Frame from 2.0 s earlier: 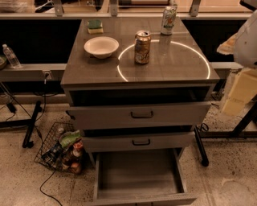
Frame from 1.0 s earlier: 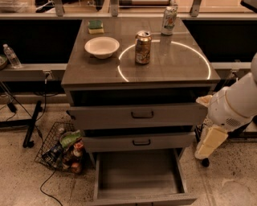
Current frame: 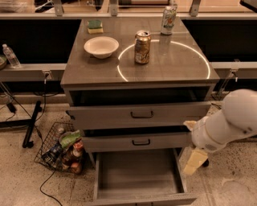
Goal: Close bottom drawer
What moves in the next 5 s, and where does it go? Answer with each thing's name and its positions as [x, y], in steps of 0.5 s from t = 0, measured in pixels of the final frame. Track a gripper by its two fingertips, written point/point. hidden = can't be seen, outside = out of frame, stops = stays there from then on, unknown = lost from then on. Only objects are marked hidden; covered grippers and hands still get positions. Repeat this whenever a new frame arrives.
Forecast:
grey drawer with black handle: [139, 179] [139, 179] [139, 179] [139, 179] [139, 179] [139, 179] [139, 179] [139, 179] [139, 179] [139, 178] [138, 174]
robot gripper: [184, 123]/[186, 173] [176, 138]/[174, 184] [171, 147]/[170, 187] [172, 154]/[172, 193] [173, 161]/[173, 199] [173, 168]/[172, 204] [169, 171]/[167, 204] [167, 175]/[166, 204] [165, 178]/[165, 204] [163, 181]/[164, 202] [160, 181]/[161, 192]

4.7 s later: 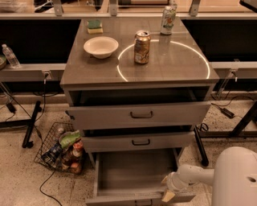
grey drawer with black handle: [139, 178] [138, 173] [138, 171] [138, 171] [138, 171] [138, 171] [138, 171] [138, 171] [138, 171] [138, 169] [137, 165]
robot gripper: [162, 182]/[163, 200] [160, 180]/[161, 191] [158, 177]/[159, 185] [157, 177]/[157, 185] [159, 170]/[159, 194] [166, 166]/[166, 201] [172, 176]/[172, 203] [171, 181]/[170, 200] [169, 185]/[168, 197] [166, 187]/[165, 193] [160, 183]/[159, 189]

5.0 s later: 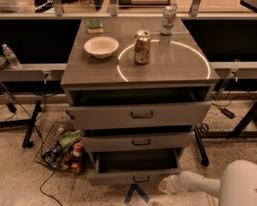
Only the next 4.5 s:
grey drawer with black handle: [137, 165] [137, 165] [137, 163] [137, 161] [136, 158] stops
robot gripper: [160, 183]/[159, 189] [160, 182]/[159, 187] [157, 176]/[157, 181] [154, 169]/[154, 173] [151, 161]/[151, 165] [152, 160]/[151, 164] [152, 159]/[151, 163] [163, 166]/[162, 172] [173, 172]/[172, 178] [179, 173]/[178, 179]

